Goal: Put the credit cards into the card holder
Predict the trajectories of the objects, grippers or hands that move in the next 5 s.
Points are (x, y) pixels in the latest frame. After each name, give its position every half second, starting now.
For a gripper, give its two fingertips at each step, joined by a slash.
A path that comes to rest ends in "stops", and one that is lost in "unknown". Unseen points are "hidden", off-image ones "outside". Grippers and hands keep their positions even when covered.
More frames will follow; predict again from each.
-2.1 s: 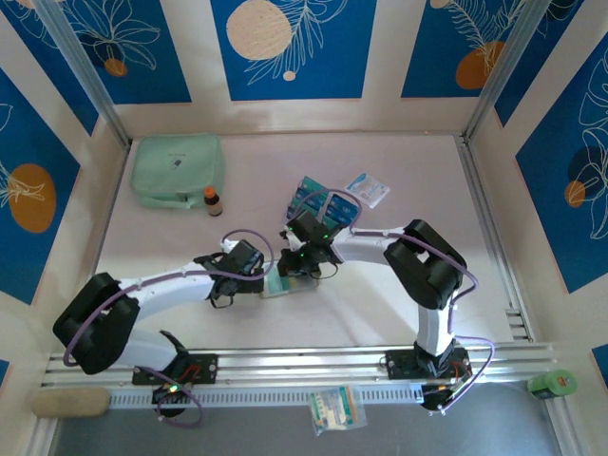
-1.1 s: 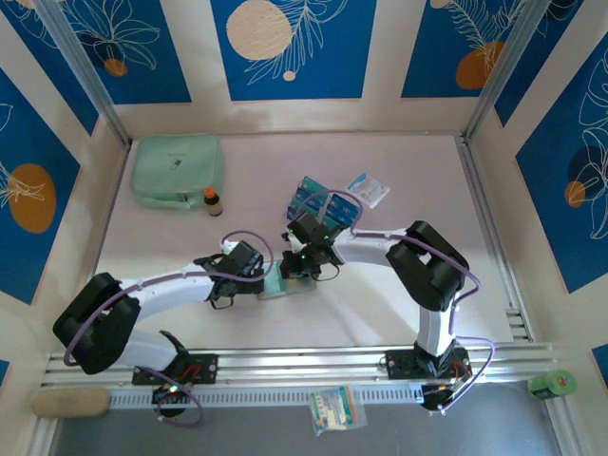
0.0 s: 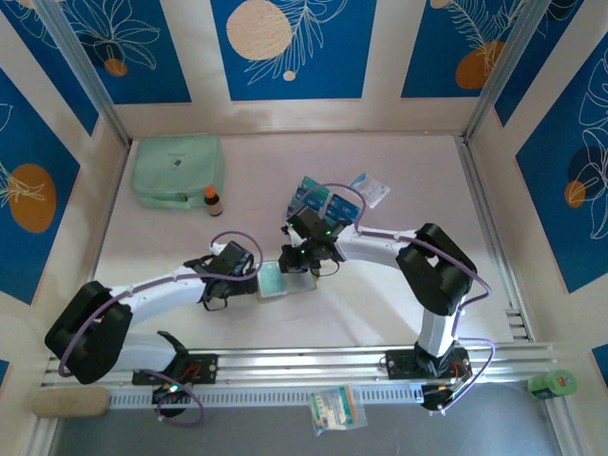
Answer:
robot's left gripper: (214, 284)/(247, 281) (214, 284)/(247, 281) (214, 284)/(247, 281) (214, 284)/(247, 281) (214, 280)/(248, 275) (212, 272)/(246, 267) (215, 267)/(249, 261) (222, 264)/(256, 259) (235, 259)/(268, 256) (247, 263)/(280, 263) (254, 266)/(286, 267)
robot's right gripper: (284, 269)/(284, 269) (284, 271)/(284, 271) (277, 273)/(277, 273) (275, 270)/(276, 270) (297, 250)/(309, 249) (308, 260)/(320, 258) (321, 263)/(321, 263) (325, 272)/(329, 272) (318, 262)/(320, 262) (308, 269)/(308, 269) (310, 269)/(310, 269)

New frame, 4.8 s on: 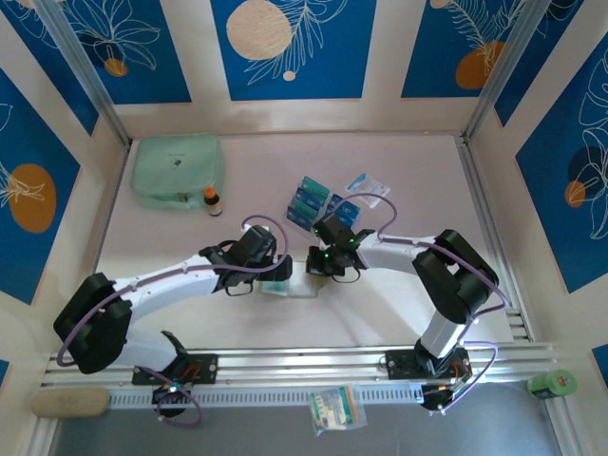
robot's left gripper: (252, 265)/(285, 266) (255, 266)/(288, 268) (255, 270)/(287, 271) (255, 270)/(287, 272) (256, 270)/(288, 272) (255, 273)/(287, 275) (255, 276)/(284, 278) (255, 276)/(283, 278) (254, 275)/(285, 277) (238, 266)/(271, 266) (228, 272)/(261, 271)
robot's right gripper: (311, 269)/(312, 269) (308, 269)/(308, 269) (303, 270)/(304, 270) (306, 263)/(306, 263) (304, 269)/(305, 269) (299, 270)/(299, 270) (298, 266)/(301, 266) (299, 265)/(306, 267) (294, 267)/(301, 269) (274, 257)/(288, 260) (263, 262)/(278, 265)

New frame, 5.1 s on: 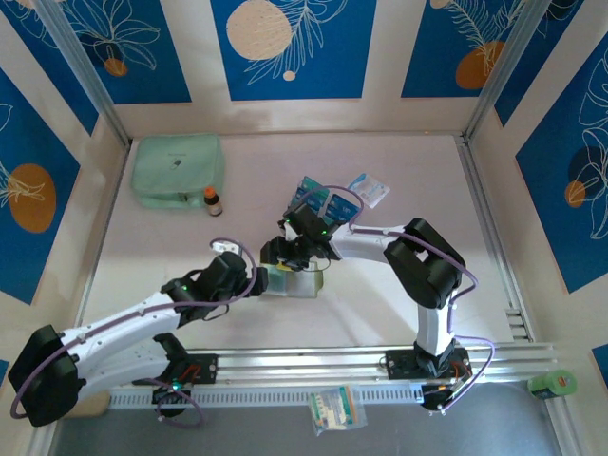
blue credit card: hidden hidden hidden hidden (299, 219) (299, 219) (299, 219) (299, 221) (301, 232) (304, 246) (304, 258)
robot's right gripper: (263, 262)/(278, 265) (262, 261)/(277, 265) (268, 250)/(282, 254) (300, 207)/(315, 208) (301, 214)/(310, 210) (299, 212)/(305, 208) (300, 215)/(305, 212) (300, 214)/(301, 214) (294, 207)/(294, 207) (301, 216)/(301, 216) (313, 257)/(313, 257)

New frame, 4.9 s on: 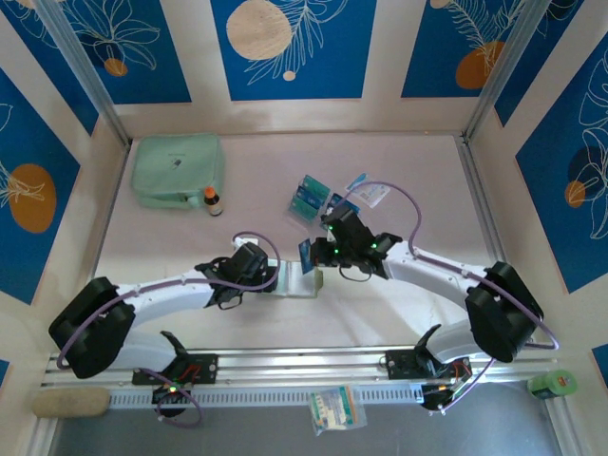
blue credit card: (306, 256) (298, 262) (290, 267) (291, 268) (291, 269) (291, 271) (290, 272) (290, 274) stops
robot's right gripper: (313, 253)/(314, 253) (304, 262)/(304, 262) (298, 266)/(298, 266) (301, 267)/(301, 267) (300, 268)/(300, 268) (299, 268)/(299, 268) (300, 269)/(300, 269) (300, 272)/(301, 272) (301, 277)/(301, 277) stops

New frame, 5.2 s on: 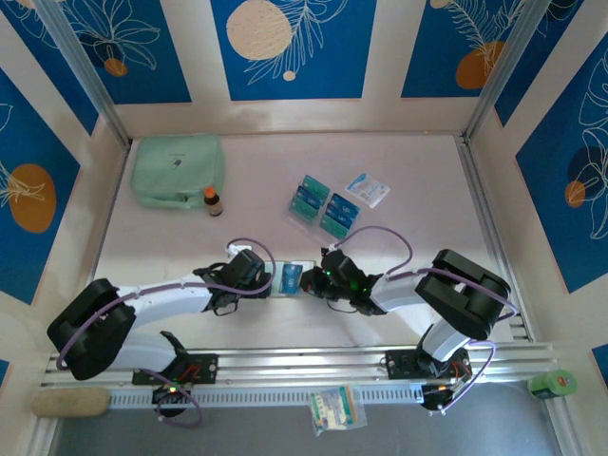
blue credit card: (291, 278) (289, 278) (289, 278) (283, 277) (279, 277) (277, 277) (275, 278) (271, 278) stops
robot's left gripper: (229, 280)/(262, 281) (229, 280)/(262, 281) (229, 280)/(262, 281) (229, 280)/(262, 281) (224, 275)/(257, 274) (212, 283)/(245, 278) (212, 285)/(245, 281) (212, 285)/(245, 281) (211, 281)/(244, 275) (212, 285)/(245, 281) (212, 285)/(245, 281)
robot's right gripper: (302, 280)/(302, 280) (300, 279)/(301, 279) (300, 279)/(300, 279) (296, 278)/(296, 278) (286, 277)/(292, 279) (282, 269)/(284, 269) (283, 275)/(284, 275) (277, 275)/(278, 275) (282, 269)/(283, 269) (281, 274)/(281, 274) (284, 280)/(284, 280)

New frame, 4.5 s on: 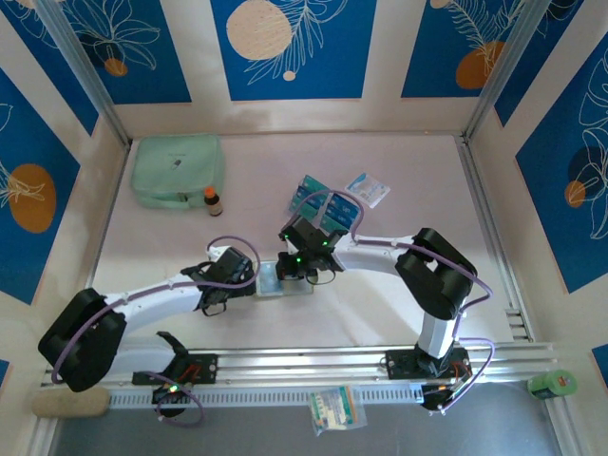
robot's left gripper: (212, 285)/(245, 281) (212, 285)/(245, 281) (212, 285)/(245, 281) (212, 285)/(245, 281) (214, 278)/(247, 273) (215, 271)/(248, 266) (217, 273)/(250, 269) (221, 272)/(254, 270) (220, 273)/(253, 270) (219, 272)/(252, 269) (221, 251)/(256, 251)
robot's right gripper: (281, 274)/(281, 274) (284, 280)/(284, 280) (280, 281)/(280, 281) (276, 283)/(276, 283) (291, 266)/(297, 266) (309, 272)/(321, 271) (323, 270)/(324, 270) (329, 274)/(335, 274) (311, 264)/(311, 264) (299, 267)/(299, 267) (293, 263)/(293, 263)

